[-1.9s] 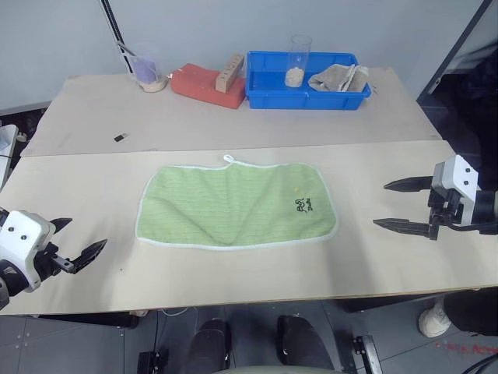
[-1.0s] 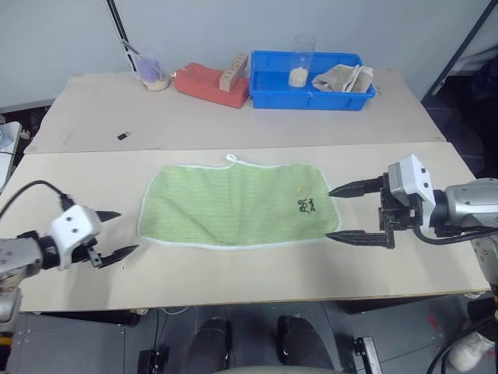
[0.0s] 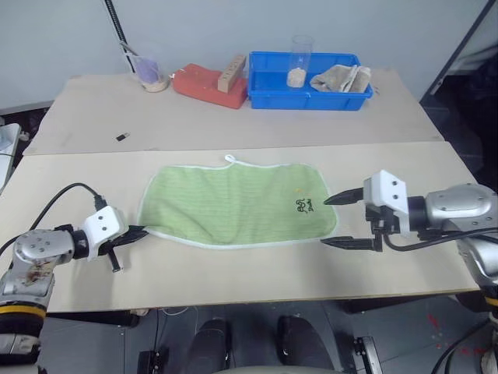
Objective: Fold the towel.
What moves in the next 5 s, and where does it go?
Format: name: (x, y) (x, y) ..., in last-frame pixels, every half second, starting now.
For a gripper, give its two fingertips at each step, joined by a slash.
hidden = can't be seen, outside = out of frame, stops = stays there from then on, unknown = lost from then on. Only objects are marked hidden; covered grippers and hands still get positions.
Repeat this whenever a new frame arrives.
green towel with white trim: (237, 206) (237, 200) (238, 195) (242, 136) (245, 201) (248, 223) (249, 215) (251, 206) (251, 206) (251, 206) (246, 206)
left gripper: (146, 228)/(149, 232) (146, 212)/(149, 217) (146, 197)/(149, 201) (123, 135)/(126, 139) (132, 238)/(136, 244) (138, 248)/(146, 258) (142, 207)/(155, 224) (146, 166)/(165, 189) (188, 181)/(198, 215) (214, 199)/(218, 237) (208, 190)/(215, 230)
right gripper: (323, 203)/(320, 241) (329, 197)/(327, 220) (336, 192)/(334, 199) (362, 110)/(360, 115) (363, 205)/(360, 211) (367, 223)/(359, 231) (369, 190)/(355, 201) (370, 157)/(350, 171) (358, 190)/(344, 196) (351, 209)/(345, 210) (340, 186)/(336, 188)

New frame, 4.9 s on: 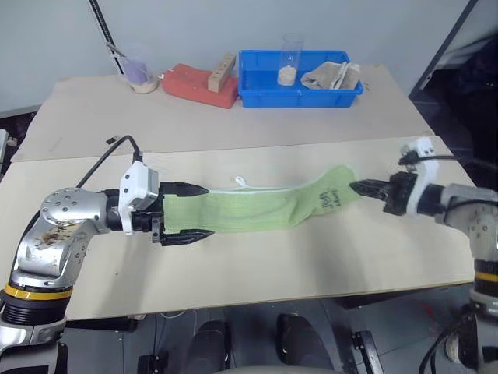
green towel with white trim: (250, 206) (233, 208) (226, 209) (226, 209) (226, 209) (227, 209) (230, 209) (243, 210) (258, 212) (263, 212) (265, 211)
left gripper: (209, 192)/(216, 231) (205, 184)/(213, 226) (202, 180)/(213, 222) (192, 185)/(208, 222) (192, 192)/(207, 230) (202, 193)/(215, 235) (206, 189)/(217, 232) (208, 188)/(218, 231) stops
right gripper: (352, 182)/(349, 185) (290, 200)/(286, 202) (265, 200)/(253, 214) (286, 197)/(274, 226) (290, 199)/(280, 232) (275, 200)/(264, 227) (280, 196)/(275, 203) (323, 197)/(311, 206) (375, 198)/(353, 215) (366, 189)/(351, 203) (348, 183)/(343, 187)

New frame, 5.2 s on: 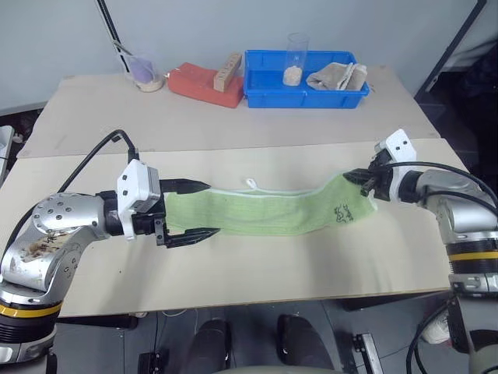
green towel with white trim: (265, 210) (267, 210) (267, 210) (267, 210) (267, 210) (258, 211) (248, 212) stops
left gripper: (212, 186)/(221, 229) (213, 180)/(224, 224) (223, 196)/(229, 242) (232, 196)/(237, 243) (232, 194)/(236, 239) (224, 188)/(231, 233) (219, 185)/(229, 230) (218, 190)/(230, 233) (192, 185)/(215, 218) (193, 211)/(211, 219) (196, 224)/(202, 220)
right gripper: (346, 172)/(342, 175) (355, 185)/(343, 192) (386, 204)/(361, 208) (380, 229)/(356, 222) (353, 212)/(348, 212) (322, 206)/(318, 208) (280, 211)/(276, 213) (264, 229)/(260, 232) (263, 213)/(252, 235) (277, 197)/(269, 221) (289, 184)/(284, 210)

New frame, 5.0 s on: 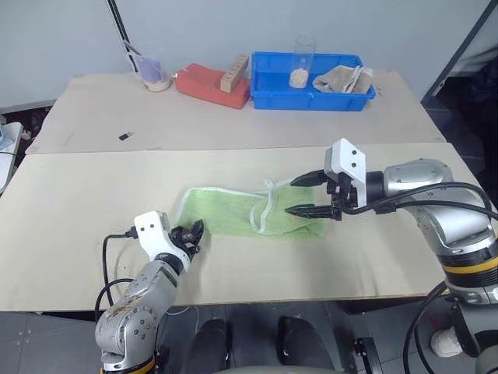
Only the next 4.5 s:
green towel with white trim: (250, 211) (263, 211) (276, 210) (283, 211) (281, 211) (281, 212) (279, 211) (281, 210) (306, 177) (315, 175)
left gripper: (196, 224)/(202, 220) (236, 223)/(241, 222) (275, 222)/(281, 225) (292, 224)/(298, 234) (256, 203)/(264, 235) (236, 201)/(243, 245) (230, 196)/(238, 240) (226, 185)/(237, 229) (223, 171)/(237, 213) (209, 170)/(226, 209)
right gripper: (289, 184)/(284, 210) (314, 190)/(307, 217) (338, 197)/(330, 224) (346, 198)/(336, 224) (318, 183)/(305, 204) (306, 189)/(291, 206) (301, 197)/(287, 207) (300, 196)/(291, 200) (325, 160)/(317, 162) (348, 143)/(324, 156)

